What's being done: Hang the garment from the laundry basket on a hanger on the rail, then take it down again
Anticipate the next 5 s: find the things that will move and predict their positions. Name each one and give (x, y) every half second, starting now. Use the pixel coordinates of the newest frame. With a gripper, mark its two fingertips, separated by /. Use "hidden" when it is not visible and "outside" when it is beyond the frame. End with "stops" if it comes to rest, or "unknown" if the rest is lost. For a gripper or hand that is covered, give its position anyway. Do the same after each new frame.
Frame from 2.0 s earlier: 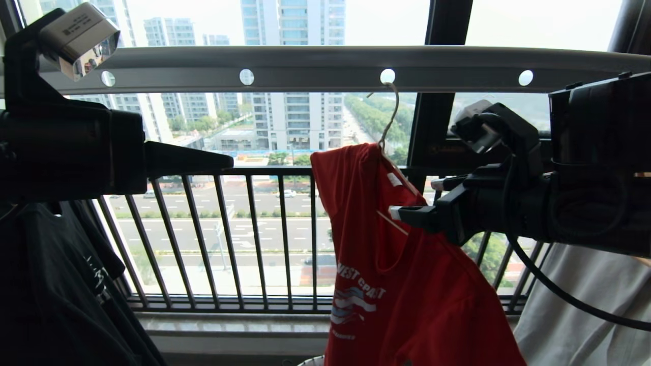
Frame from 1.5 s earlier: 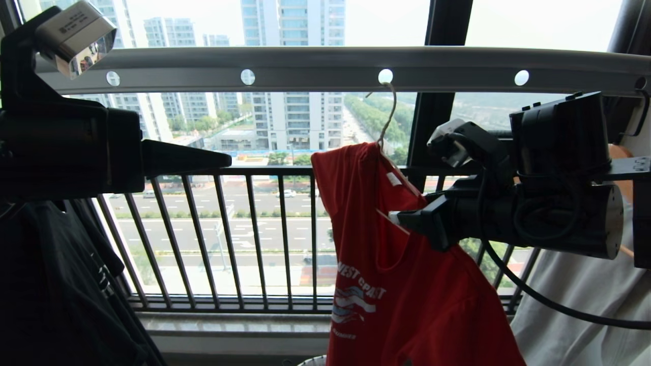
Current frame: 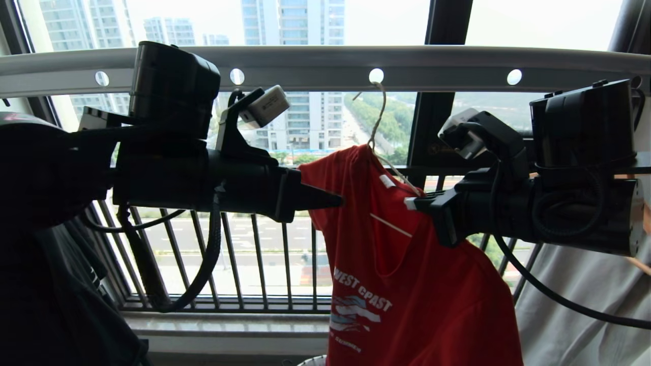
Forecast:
red printed T-shirt: (407, 274) (408, 274) (406, 274) (404, 273) (397, 271) (388, 268) (396, 270) stops
robot's left gripper: (316, 190)/(344, 197) (329, 166)/(368, 173) (343, 170)/(374, 177) (351, 172)/(353, 172) (321, 146)/(323, 146) (311, 151)/(312, 151) (315, 150)/(317, 149) (303, 162)/(328, 161) (284, 178)/(323, 178) (278, 173)/(322, 170) (282, 164)/(326, 157)

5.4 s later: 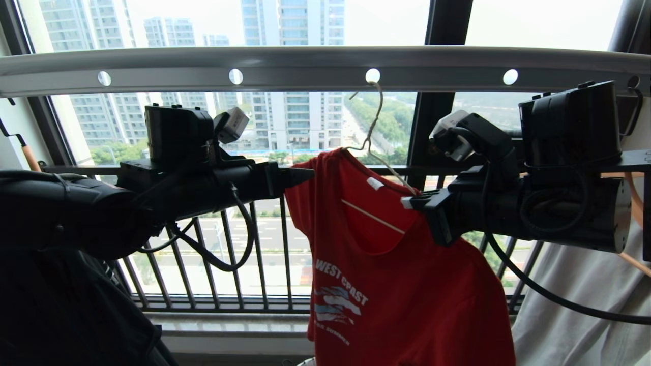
robot's left gripper: (274, 175)/(313, 169) (254, 183)/(272, 178) (263, 185)/(271, 185) (275, 189)/(283, 191) (284, 193)/(289, 195) (285, 191)/(285, 191) (278, 188)/(278, 188) (264, 195)/(264, 194) (255, 203)/(256, 203) (252, 200)/(259, 199) (241, 200)/(256, 197)

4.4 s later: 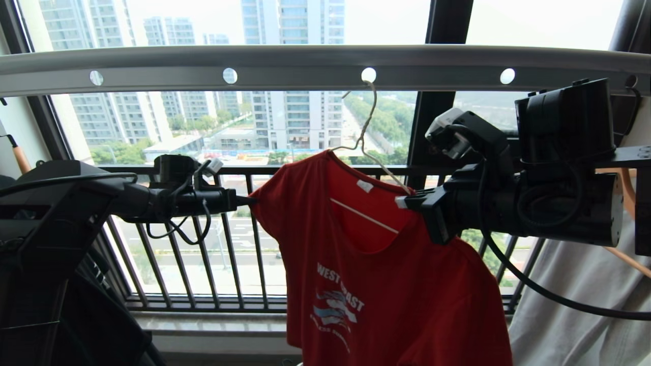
red printed T-shirt: (384, 270) (389, 272) (390, 272) (392, 274) (410, 277) (416, 277) (416, 277) (398, 277) (389, 277) (390, 277) (403, 277)
thin white wire hanger: (373, 183) (372, 183) (372, 183) (379, 184) (396, 188) (401, 188) (401, 187) (383, 187) (374, 188) (376, 189) (390, 189)
robot's left gripper: (253, 200)/(257, 199) (244, 200)/(259, 196) (229, 196)/(231, 196) (205, 187)/(206, 187) (207, 191)/(208, 191) (207, 207)/(208, 208) (166, 252)/(167, 253) outside outside outside outside
robot's right gripper: (401, 202)/(403, 201) (400, 203)/(402, 201) (400, 203)/(402, 202) (393, 210)/(408, 198) (412, 222)/(445, 194) (513, 229)/(555, 192) outside outside outside outside outside

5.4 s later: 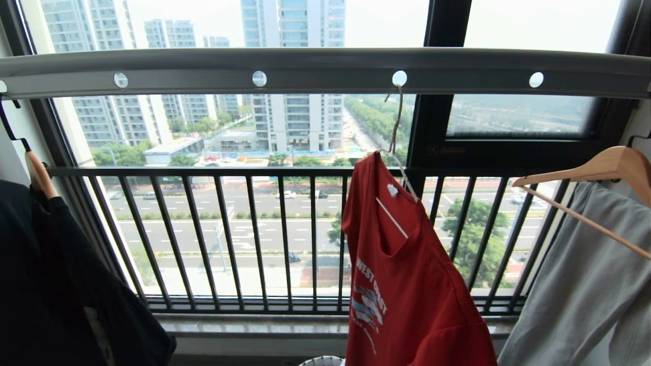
red printed T-shirt: (411, 278) (395, 278) (384, 279) (373, 281) (367, 281) (376, 281) (373, 277) (359, 270) (348, 270) (345, 270) (355, 271)
thin white wire hanger: (398, 189) (388, 188) (382, 188) (375, 188) (373, 188) (383, 188) (384, 188) (372, 187) (363, 187) (362, 187) (371, 187)
robot's right gripper: outside outside outside outside outside outside outside outside outside outside (603, 141)/(604, 142)

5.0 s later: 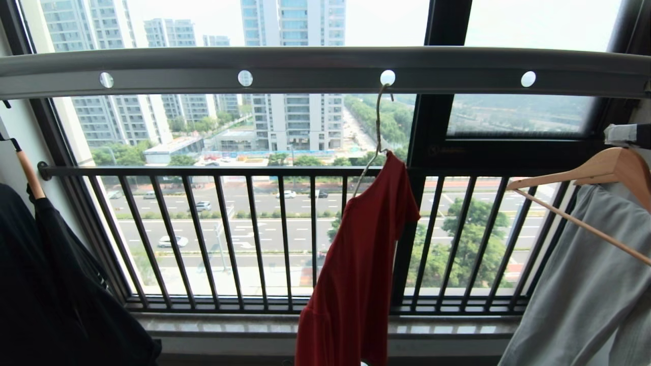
red printed T-shirt: (355, 271) (358, 271) (352, 270) (343, 269) (333, 269) (349, 269) (359, 270) (367, 274) (374, 277) (391, 277) (387, 274)
thin white wire hanger: (371, 187) (377, 187) (372, 186) (365, 186) (358, 186) (370, 186) (379, 186) stops
robot's right gripper: (603, 141)/(604, 142) (497, 167)/(500, 167) (391, 175)/(438, 177) (351, 173)/(413, 172) (335, 178)/(399, 174) (352, 172)/(418, 169) (365, 166)/(432, 163) (368, 173)/(431, 169) (372, 171)/(413, 167) (377, 171)/(380, 171) (372, 169)/(375, 168)

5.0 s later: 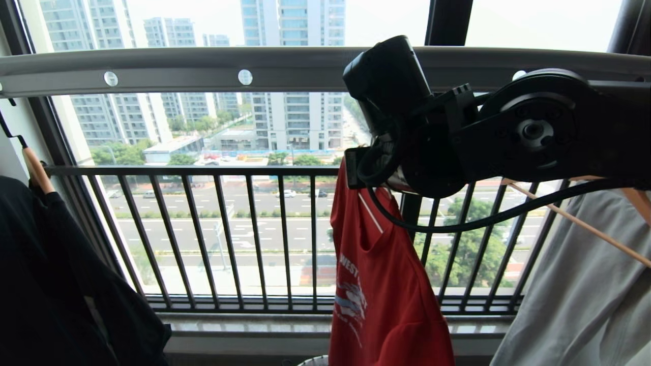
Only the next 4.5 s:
red printed T-shirt: (387, 274) (388, 274) (387, 273) (376, 260) (365, 254) (390, 273) (404, 279) (402, 278) (389, 274) (393, 268)
thin white wire hanger: (379, 184) (379, 183) (379, 182) (373, 168) (371, 163) (382, 184) (395, 186) (395, 185) (388, 181) (395, 174)
robot's right gripper: (372, 169)/(375, 168) (374, 166)/(377, 166) (376, 159)/(379, 158) (379, 149)/(383, 149) (382, 145)/(386, 145) (383, 164)/(386, 163) (388, 169)/(391, 169) (388, 166)/(391, 166) (387, 158)/(390, 158) (396, 150)/(400, 150)

